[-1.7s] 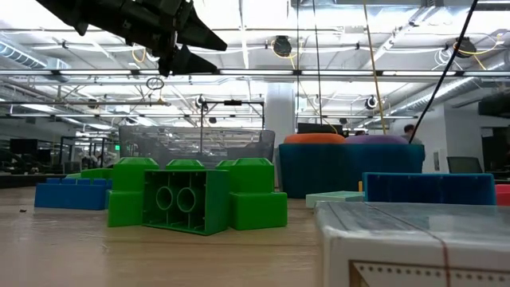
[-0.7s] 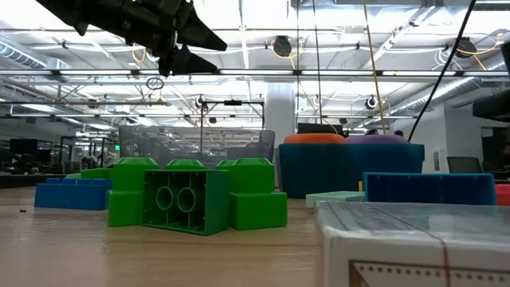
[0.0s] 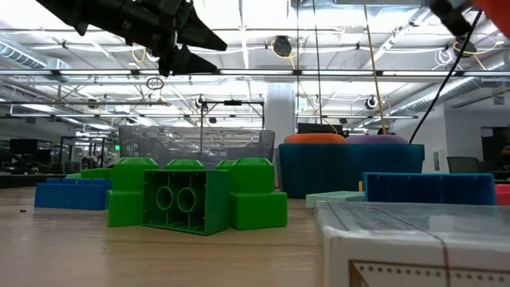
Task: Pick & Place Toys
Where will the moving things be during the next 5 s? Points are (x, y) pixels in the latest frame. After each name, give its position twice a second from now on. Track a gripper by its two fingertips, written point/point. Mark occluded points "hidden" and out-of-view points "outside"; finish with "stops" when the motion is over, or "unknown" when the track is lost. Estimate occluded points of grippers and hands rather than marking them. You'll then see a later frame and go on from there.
orange toy block: (497, 11) (376, 44) (280, 69) hidden hidden hidden hidden hidden hidden hidden hidden
robot's left gripper: (218, 68)/(227, 47) (218, 68)/(227, 47) (218, 68)/(227, 47) (218, 68)/(227, 47) (218, 68)/(227, 47) (219, 64)/(229, 42) (220, 65)/(229, 38) (187, 44)/outside (103, 113)/(117, 82) (76, 168)/(114, 158) (63, 199)/(105, 202)
robot's right gripper: outside/(481, 9) outside/(315, 13) (265, 88)/(268, 93) (262, 130)/(269, 136) (266, 78)/(270, 94) outside/(308, 16) outside/(320, 10) (330, 34)/(319, 45) (331, 14)/(320, 29) (327, 2)/(315, 17) outside/(312, 4)

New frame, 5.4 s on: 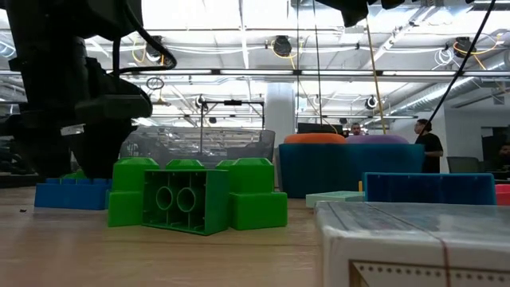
green toy block: (94, 179) (84, 177) (63, 158) (97, 99) (189, 41) (255, 31) (262, 40) (261, 32) (261, 28) (259, 46) (258, 65)
robot's left gripper: (65, 200)/(104, 202) (75, 199)/(95, 201) (34, 169)/(52, 172) (88, 116)/(103, 107) (204, 41)/(211, 27) (263, 45)/(266, 34) (268, 56)/(269, 46) (267, 47)/(268, 38) (267, 45)/(269, 36) (250, 61)/(258, 52) (219, 59)/(228, 47)
robot's right gripper: outside/(312, 4) outside/(312, 4) outside/(312, 6) outside/(312, 6) (315, 4)/(308, 17) (294, 41)/(292, 60) (268, 37)/(269, 60) (250, 25)/(251, 42) (251, 22)/(252, 34) (251, 27)/(252, 38) (250, 103)/(256, 107)

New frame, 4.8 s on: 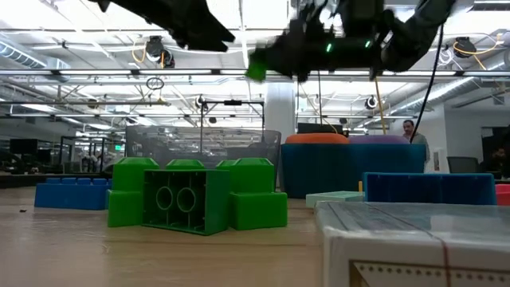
grey mesh basket: (203, 159) (203, 159) (203, 159) (203, 159) (203, 159) (194, 159) (192, 159) (202, 159) (212, 159) (218, 159) (218, 159)
robot's left gripper: (228, 51)/(235, 42) (221, 74)/(231, 64) (221, 77)/(232, 67) (208, 96)/(216, 78) (140, 118)/(100, 101) (134, 147)/(93, 150) (156, 113)/(131, 121) (98, 149)/(63, 157) (147, 144)/(121, 156) (92, 163)/(42, 164) (106, 190)/(42, 200)
robot's right gripper: (250, 64)/(255, 70) (256, 132)/(266, 136) (253, 124)/(266, 131) (277, 60)/(283, 73) (281, 44)/(283, 58) stops

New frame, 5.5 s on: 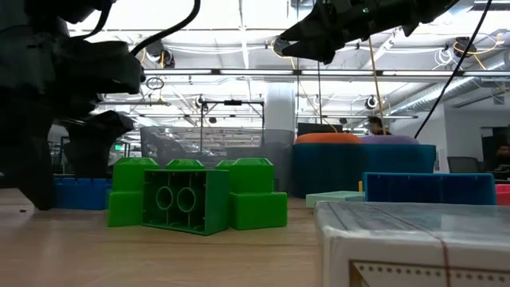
blue toy block: (74, 194) (68, 119) (150, 67) (224, 69) (236, 79) (240, 79) (246, 79) (251, 80) (250, 84) hidden hidden
robot's left gripper: (97, 202)/(50, 210) (5, 177)/outside (188, 44)/(186, 47) (232, 69)/(233, 80) (236, 77)/(237, 89) (239, 73)/(241, 83) (242, 75)/(244, 85) (238, 77)/(242, 87) (218, 52)/(221, 52) (214, 63)/(218, 59) (214, 62)/(219, 59)
robot's right gripper: (280, 43)/(282, 57) (280, 43)/(282, 57) (280, 42)/(282, 56) (256, 58)/(262, 75) (243, 59)/(248, 80) (243, 64)/(249, 83) (231, 78)/(237, 92) (234, 74)/(236, 80) (251, 104)/(254, 106) (252, 136)/(259, 140) (265, 78)/(271, 91)

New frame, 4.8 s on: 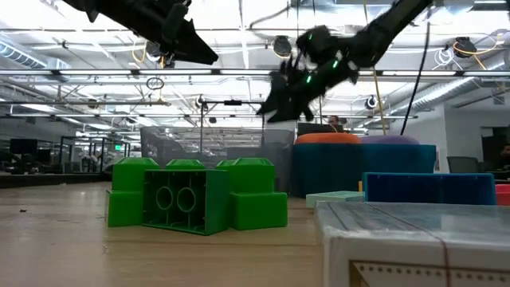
pinkish-red toy block: hidden hidden hidden hidden hidden hidden hidden (443, 16) (343, 30) (312, 29) (293, 55)
robot's left gripper: (214, 62)/(219, 59) (214, 62)/(219, 59) (215, 62)/(219, 59) (215, 62)/(219, 58) (215, 62)/(219, 58) (215, 62)/(219, 58) (215, 61)/(219, 57) (216, 59)/(220, 56) (216, 59)/(221, 55) (253, 51)/(253, 42) (273, 66)/(275, 58)
robot's right gripper: (258, 114)/(267, 122) outside/(298, 19) outside outside/(455, 14) outside outside outside (469, 13)/(438, 35) (327, 28)/(321, 36) (305, 29)/(302, 36) (287, 54)/(285, 59)

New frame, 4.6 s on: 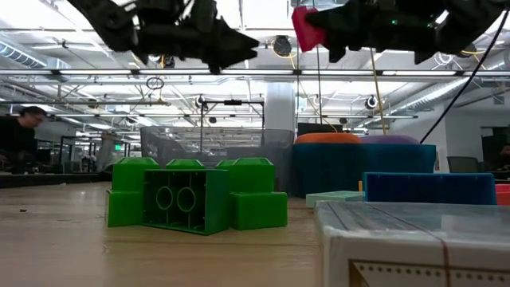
pinkish-red toy block: (309, 29) (291, 59) (288, 58) (288, 59) (291, 54) (282, 46) (273, 38) hidden hidden hidden hidden
robot's left gripper: (258, 54)/(259, 44) (274, 65)/(276, 57) (275, 62)/(277, 54) (276, 63)/(277, 51) (284, 60)/(290, 50) (288, 52)/(292, 44) (283, 46)/(286, 41) (253, 109)/(259, 106) (239, 134)/(257, 130) (236, 106)/(250, 98) (217, 79)/(225, 62)
robot's right gripper: (303, 26)/(299, 33) (286, 57)/(285, 62) (282, 58)/(281, 63) (283, 57)/(282, 63) (284, 51)/(283, 56) (283, 43)/(281, 49) (286, 46)/(284, 54) (299, 52)/(297, 62) (297, 56)/(295, 66) (296, 45)/(293, 59) outside/(309, 7)

